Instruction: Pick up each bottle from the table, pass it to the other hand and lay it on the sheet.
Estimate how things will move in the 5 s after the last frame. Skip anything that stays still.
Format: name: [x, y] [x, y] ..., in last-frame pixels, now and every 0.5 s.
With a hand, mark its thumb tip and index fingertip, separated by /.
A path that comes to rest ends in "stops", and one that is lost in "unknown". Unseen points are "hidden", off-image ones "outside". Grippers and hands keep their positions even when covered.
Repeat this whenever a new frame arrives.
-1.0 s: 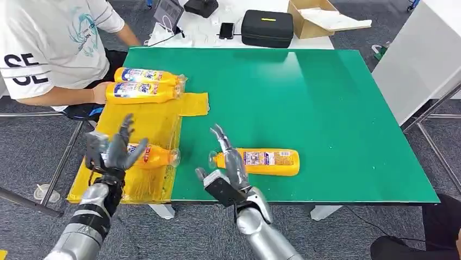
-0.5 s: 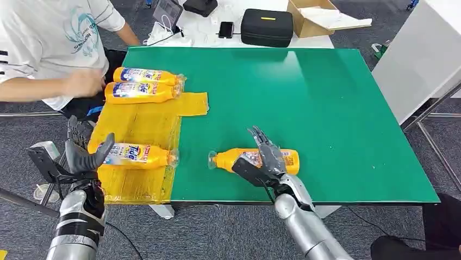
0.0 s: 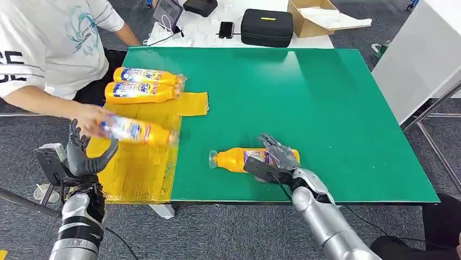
orange detergent bottle: [256, 161] [256, 158] [257, 156] [252, 145] [255, 124] [254, 131] [224, 147] [188, 158] [185, 162] [181, 162] [180, 160]
orange detergent bottle: [135, 131] [136, 115] [137, 110] stops
left robot hand: [115, 141]/[75, 120] [122, 140]/[85, 120] [127, 140]/[91, 120] [138, 144]/[107, 123] [156, 150]/[137, 125] [176, 163]/[168, 126] [192, 173]/[188, 133] [192, 170]/[190, 131] [190, 172]/[189, 135] [189, 167]/[189, 138] [191, 164]/[187, 137]
right robot hand: [256, 175]/[262, 135] [261, 172]/[262, 136] [263, 169]/[261, 139] [258, 161]/[262, 136] [258, 152]/[277, 125] [254, 159]/[275, 133] [227, 175]/[244, 147] [194, 187]/[209, 155] [192, 191]/[205, 159] [187, 192]/[204, 162] [183, 196]/[200, 157]
human hand on the left: [113, 114]/[111, 125] [115, 102]/[118, 110] [109, 89]/[112, 96] [105, 81]/[105, 88] [107, 82]/[106, 89] [107, 81]/[105, 88] [107, 81]/[105, 88] [107, 81]/[105, 88] [107, 80]/[105, 88] [103, 34]/[108, 40] [143, 27]/[145, 24]

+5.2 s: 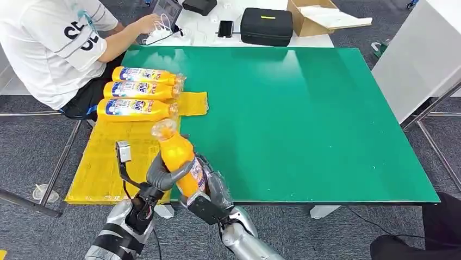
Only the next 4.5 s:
orange detergent bottle: [179, 159] [148, 141] [104, 126] [115, 143] [124, 154] [128, 158] [131, 159] [132, 161] [132, 163] [133, 165]
left robot hand: [192, 163]/[186, 137] [160, 134]/[138, 121] [121, 122]/[105, 112] [123, 146]/[138, 125] [132, 157]/[148, 138] [137, 159]/[154, 139] [140, 159]/[158, 137] [141, 150]/[145, 127] [141, 139]/[128, 116] [141, 127]/[111, 104]
right robot hand: [181, 198]/[198, 155] [192, 182]/[207, 138] [226, 169]/[229, 119] [234, 171]/[239, 111] [232, 171]/[233, 113] [228, 172]/[226, 117] [224, 174]/[219, 121] [223, 176]/[217, 124] [223, 178]/[217, 126] [223, 179]/[216, 129]
human hand on the left: [159, 24]/[160, 17] [160, 24]/[162, 18] [162, 24]/[164, 18] [163, 24]/[165, 17] stops
human hand on the right: outside outside [457, 233]/[452, 240] [450, 227]/[442, 236] [454, 226]/[449, 233] outside outside outside outside outside

